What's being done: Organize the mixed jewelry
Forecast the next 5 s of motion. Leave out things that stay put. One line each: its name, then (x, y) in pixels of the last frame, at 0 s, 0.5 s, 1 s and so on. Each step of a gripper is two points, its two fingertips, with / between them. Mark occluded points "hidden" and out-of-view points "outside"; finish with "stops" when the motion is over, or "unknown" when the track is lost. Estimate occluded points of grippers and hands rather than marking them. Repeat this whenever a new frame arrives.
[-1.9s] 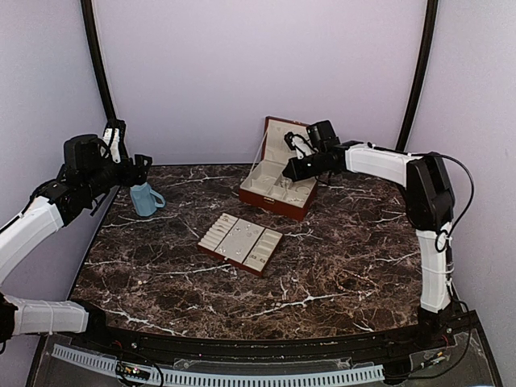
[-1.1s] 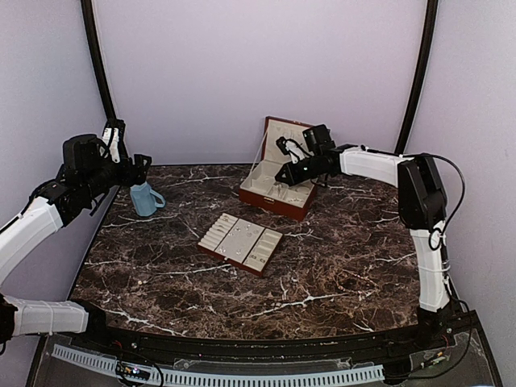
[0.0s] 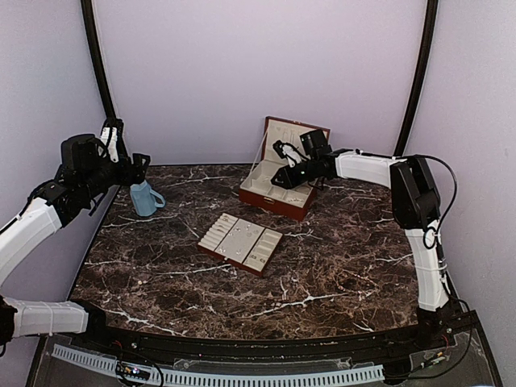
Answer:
robot's left gripper: (123, 157)/(149, 158) (121, 156)/(147, 158) (122, 157)/(147, 158) (126, 171)/(151, 169) (124, 250)/(142, 242) (132, 282)/(142, 277) (134, 283)/(138, 281) (134, 282)/(139, 279) (135, 280)/(141, 277) (139, 280)/(142, 279) (140, 281)/(141, 280)
robot's right gripper: (272, 182)/(277, 180) (279, 188)/(287, 184) (297, 187)/(307, 185) (313, 188)/(323, 187) (314, 199)/(324, 198) (319, 202)/(329, 202) (323, 206)/(333, 205) stops

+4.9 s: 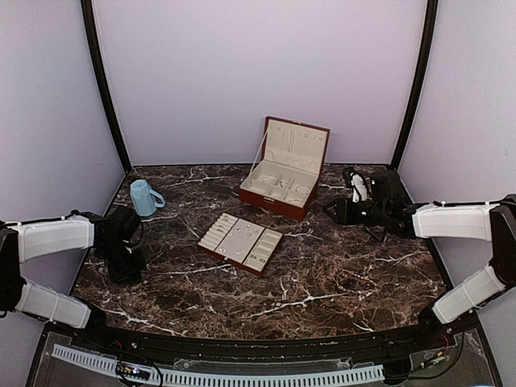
small earring: (139, 282) (139, 266) (139, 256) hidden hidden (229, 198) (236, 207) (241, 214) (244, 217) stops
robot's left gripper: (139, 281)/(141, 280) (140, 275)/(140, 275) (140, 240)/(141, 240) (167, 205)/(167, 205) (212, 187)/(212, 187) (226, 198)/(227, 199) (232, 206)/(232, 206) (240, 217)/(240, 217) (243, 217)/(243, 217) stops
robot's right gripper: (324, 208)/(334, 208) (325, 207)/(335, 207) (329, 201)/(339, 202) (325, 194)/(333, 196) (305, 182)/(311, 185) (273, 199)/(277, 203) (257, 209)/(260, 214) (250, 211)/(251, 214) (244, 222)/(247, 220) stops

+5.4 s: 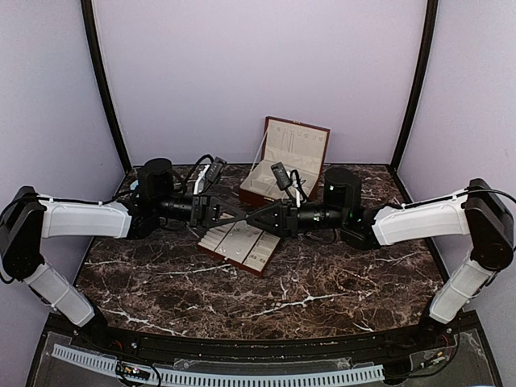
small earring: (247, 215) (246, 216) (245, 217) (246, 218) (247, 218) (250, 222) (258, 222) (257, 227) (254, 233) (247, 243) (241, 252)
robot's left gripper: (244, 217)/(244, 217) (246, 219)/(246, 219) (246, 219)/(246, 219) (246, 219)/(246, 219) (246, 218)/(246, 219) (247, 217)/(246, 218) (224, 195)/(234, 199) (199, 195)/(212, 194) (203, 209)/(217, 207) (205, 221)/(218, 219) (205, 226)/(219, 224)
robot's right gripper: (247, 222)/(249, 219) (247, 219)/(248, 215) (246, 221)/(247, 218) (247, 221)/(248, 219) (249, 220)/(249, 219) (252, 223)/(253, 222) (260, 223)/(261, 223) (260, 221)/(261, 220) (255, 231)/(256, 231) (247, 244)/(248, 243) (241, 253)/(242, 252)

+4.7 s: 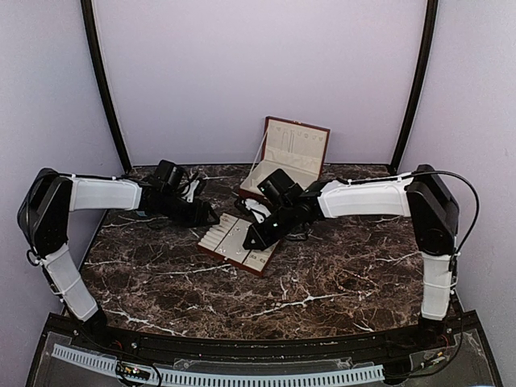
small earring: (244, 248) (240, 254) (240, 256) (241, 258) (240, 258) (240, 258) (238, 257) hidden hidden (237, 255) (237, 255)
robot's right gripper: (245, 247)/(247, 247) (240, 254)/(242, 253) (242, 258)/(243, 257) (242, 258)/(243, 257) (241, 258)/(243, 257) (240, 258)/(242, 257) (239, 257)/(241, 256) (237, 256)/(240, 254) stops

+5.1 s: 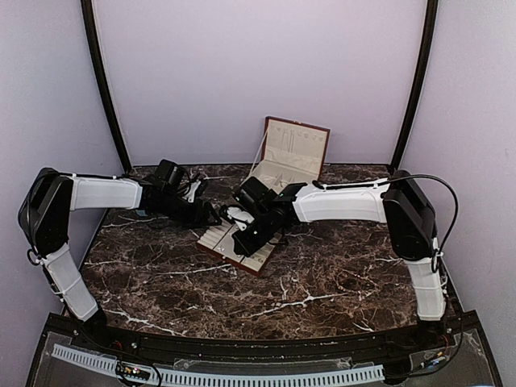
robot's left gripper: (207, 226)/(221, 223) (207, 226)/(221, 223) (206, 223)/(220, 221) (180, 219)/(196, 217) (146, 269)/(160, 264) (133, 287)/(143, 285) (137, 286)/(143, 285) (138, 287)/(144, 286) (138, 288)/(142, 288) (138, 290)/(140, 290) (141, 279)/(142, 278)
robot's right gripper: (236, 253)/(238, 252) (237, 256)/(239, 255) (237, 256)/(239, 254) (246, 239)/(253, 234) (269, 232)/(277, 229) (269, 234)/(277, 231) (269, 231)/(277, 228) (269, 231)/(277, 228) (269, 232)/(278, 229) stops

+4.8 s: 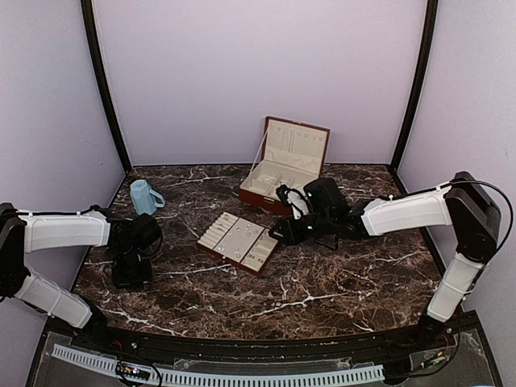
small earring: (145, 282) (152, 264) (184, 227) (226, 197) (246, 192) (249, 197) (249, 197) (246, 202) (244, 205) stops
robot's left gripper: (138, 290)/(139, 290) (149, 263)/(150, 263) (181, 225)/(182, 225) (228, 192)/(228, 192) (243, 191)/(243, 191) (250, 199)/(251, 199) (250, 198)/(250, 198) (247, 203)/(247, 202) stops
robot's right gripper: (270, 233)/(278, 230) (275, 224)/(284, 222) (279, 208)/(287, 207) (273, 191)/(277, 192) (255, 195)/(257, 196) (250, 199)/(252, 198) (250, 199)/(253, 195) (246, 210)/(250, 204) (246, 209)/(250, 204) (246, 210)/(249, 206) (246, 210)/(248, 208)

